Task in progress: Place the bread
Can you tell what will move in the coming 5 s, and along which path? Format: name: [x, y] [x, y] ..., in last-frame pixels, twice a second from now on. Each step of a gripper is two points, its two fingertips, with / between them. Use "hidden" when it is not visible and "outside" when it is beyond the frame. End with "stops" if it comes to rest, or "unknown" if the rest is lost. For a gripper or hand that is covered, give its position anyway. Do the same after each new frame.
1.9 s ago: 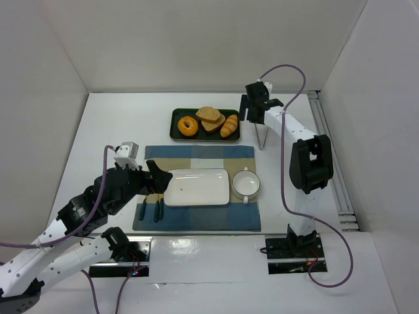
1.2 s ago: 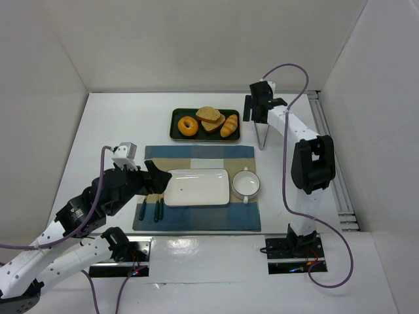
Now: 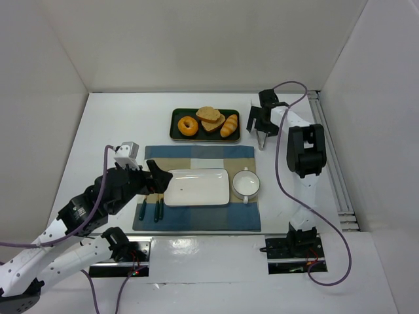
metal tongs: [261, 124] [261, 124] [261, 125] [267, 110] [249, 119] [229, 129] [219, 131] [226, 125] [237, 116] [268, 117] [258, 117]
robot's left gripper: [151, 173]/[171, 174] [151, 172]/[172, 174] [151, 172]/[172, 174] [151, 172]/[172, 173] [151, 171]/[172, 171] [152, 169]/[173, 170] [152, 163]/[174, 165] [153, 161]/[175, 163] [151, 161]/[174, 162] [155, 158]/[177, 161] [157, 160]/[179, 163]
robot's right gripper: [251, 132]/[268, 136] [253, 129]/[268, 132] [256, 129]/[265, 131] [263, 115]/[271, 117] [246, 125]/[256, 126] [224, 135]/[234, 135] [215, 139]/[225, 138] [223, 128]/[232, 128] [232, 120]/[240, 120] [264, 123]/[272, 125] [259, 123]/[267, 124]

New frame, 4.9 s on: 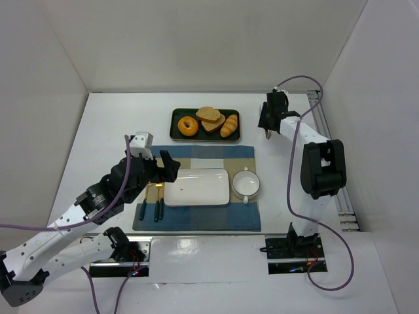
bread slice: [208, 114] [208, 114] [208, 114] [208, 114] [208, 114] [208, 114] [208, 114] [207, 114] [204, 113] [188, 121] [180, 167]
metal tongs: [266, 119] [239, 111] [228, 112] [219, 118] [226, 110] [228, 116] [228, 121] [226, 126] [221, 127] [208, 138] [201, 185]
robot's left gripper: [156, 160]/[179, 162] [156, 162]/[178, 164] [154, 164]/[176, 166] [152, 166]/[173, 167] [151, 169]/[172, 170] [150, 170]/[171, 171] [149, 171]/[170, 172] [149, 172]/[169, 173] [148, 173]/[168, 173] [144, 172]/[165, 171] [135, 166]/[158, 163]
robot's right gripper: [262, 124]/[270, 126] [236, 115]/[245, 116] [225, 115]/[234, 115] [215, 124]/[224, 123] [223, 112]/[233, 112] [225, 120]/[235, 120] [225, 125]/[234, 126] [225, 131]/[228, 131] [220, 129]/[223, 129] [207, 146]/[210, 146] [201, 188]/[204, 187]

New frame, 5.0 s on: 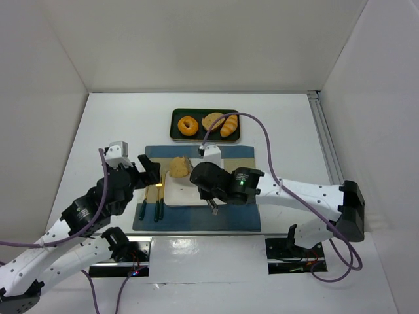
bread slice: [180, 167] [188, 177] [190, 178] [192, 178] stops
metal tongs: [200, 184] [208, 193] [210, 196] [211, 197] [214, 190] [221, 167] [247, 123] [260, 119] [264, 130] [267, 137] [264, 129]
robot's right gripper: [200, 188]/[204, 187] [207, 197]/[211, 196] [208, 200]/[213, 198] [208, 202]/[217, 200] [209, 199]/[219, 197] [206, 183]/[216, 182] [241, 129]/[249, 130] [256, 125]/[262, 127] [260, 133]/[266, 135] [262, 141]/[269, 143] [257, 131]/[268, 134]

